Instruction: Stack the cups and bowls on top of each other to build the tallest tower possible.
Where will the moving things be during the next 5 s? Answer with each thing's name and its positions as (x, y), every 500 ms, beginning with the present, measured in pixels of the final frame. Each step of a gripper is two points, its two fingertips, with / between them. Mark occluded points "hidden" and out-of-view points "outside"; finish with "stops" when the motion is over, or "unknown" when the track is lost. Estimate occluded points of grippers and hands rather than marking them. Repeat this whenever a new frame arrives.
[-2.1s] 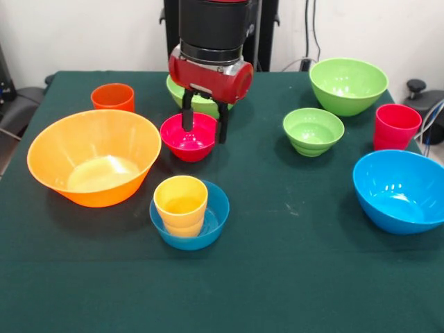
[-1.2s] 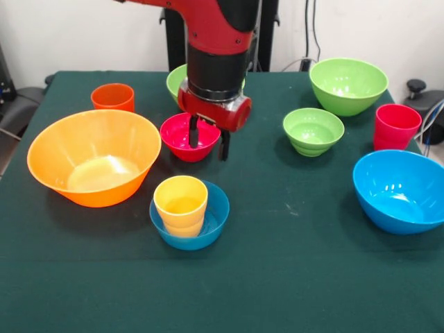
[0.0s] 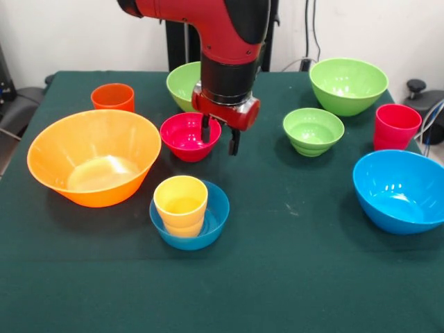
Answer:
small pink bowl: (190, 137) (190, 137) (191, 133) (193, 127) (191, 126) (193, 126) (191, 128) (186, 134) (186, 138) stops
gripper: (228, 154)/(209, 144) (236, 142)/(216, 133) (229, 131)/(210, 121) (216, 137)/(198, 127) (215, 137)/(197, 127) (219, 131)/(201, 121) (217, 125)/(199, 114) (211, 132)/(192, 121) (214, 142)/(194, 130) (212, 147)/(192, 135) (207, 146)/(196, 139)

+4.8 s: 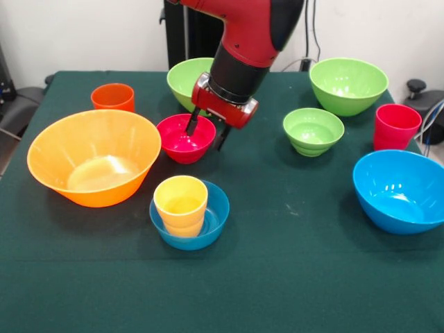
small pink bowl: (186, 138) (182, 139) (188, 142) (197, 127) (202, 127) (201, 160) (194, 186) (195, 177) (193, 161) (181, 152) (173, 162)
gripper: (212, 148)/(192, 137) (204, 143)/(204, 143) (212, 140)/(212, 140) (220, 124)/(220, 124) (230, 122)/(230, 122) (235, 152)/(235, 152) (231, 180)/(231, 180) (231, 181)/(231, 181) (227, 160)/(227, 160) (213, 146)/(213, 146) (204, 156)/(204, 156)

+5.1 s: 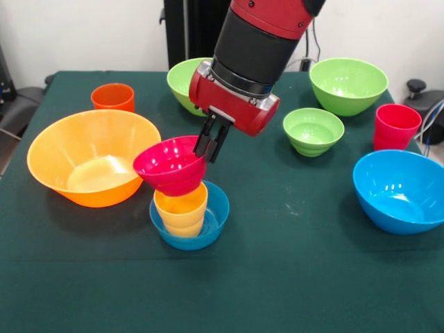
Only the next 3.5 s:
small pink bowl: (171, 165) (173, 166) (173, 160) (171, 160) (170, 161) (172, 166) (169, 177) (166, 179)
yellow cup: (181, 207) (181, 206) (180, 198) (177, 196) (176, 198) (177, 201) (173, 209) (173, 209)
gripper: (204, 158)/(204, 158) (207, 159)/(207, 159) (205, 155)/(205, 155) (202, 156)/(202, 156) (201, 154)/(201, 154) (205, 164)/(205, 164) (203, 173)/(203, 173) (201, 177)/(201, 177)

